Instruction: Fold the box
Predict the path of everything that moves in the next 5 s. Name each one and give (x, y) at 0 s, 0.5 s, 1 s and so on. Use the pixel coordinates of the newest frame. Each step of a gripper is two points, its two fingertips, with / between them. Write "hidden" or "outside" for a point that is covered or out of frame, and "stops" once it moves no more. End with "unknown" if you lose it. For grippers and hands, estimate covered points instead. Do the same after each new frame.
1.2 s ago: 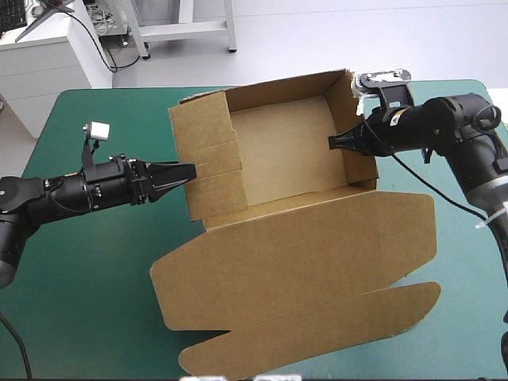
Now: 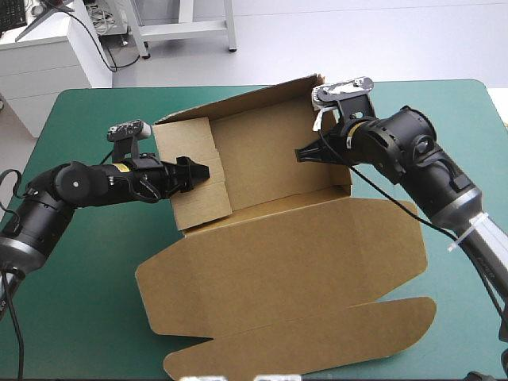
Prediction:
brown cardboard box: (276, 237) (279, 237) (277, 240) (275, 248) (275, 256) (275, 258) (275, 256) (275, 256) (275, 256) (275, 256) (298, 240)
left gripper: (206, 169)/(209, 174) (195, 172)/(199, 176) (185, 176)/(190, 178) (193, 179)/(198, 180) (201, 185)/(207, 186) (197, 173)/(216, 174) (177, 140)/(217, 142) (128, 138)/(170, 139) (75, 227)/(123, 232) (72, 275)/(118, 287) (75, 279)/(119, 292)
right gripper: (327, 153)/(333, 153) (328, 153)/(334, 153) (332, 157)/(338, 157) (333, 168)/(338, 168) (330, 181)/(336, 181) (320, 181)/(340, 179) (312, 171)/(354, 166) (327, 167)/(369, 162) (318, 177)/(360, 171) (315, 183)/(340, 179) (348, 171)/(354, 170)

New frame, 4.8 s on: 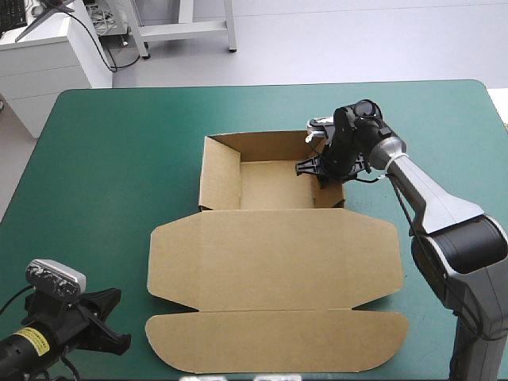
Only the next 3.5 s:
brown cardboard box: (275, 256) (326, 219) (374, 199) (418, 204) (443, 211) (443, 216) stops
left gripper: (75, 279)/(119, 292) (75, 279)/(120, 292) (75, 278)/(120, 291) (75, 277)/(120, 290) (75, 277)/(120, 289) (75, 276)/(120, 288) (75, 273)/(120, 285) (79, 262)/(124, 276)
right gripper: (321, 187)/(328, 186) (380, 150)/(386, 150) (416, 128)/(421, 128) outside outside outside (455, 121)/(496, 129) (436, 161)/(482, 158)

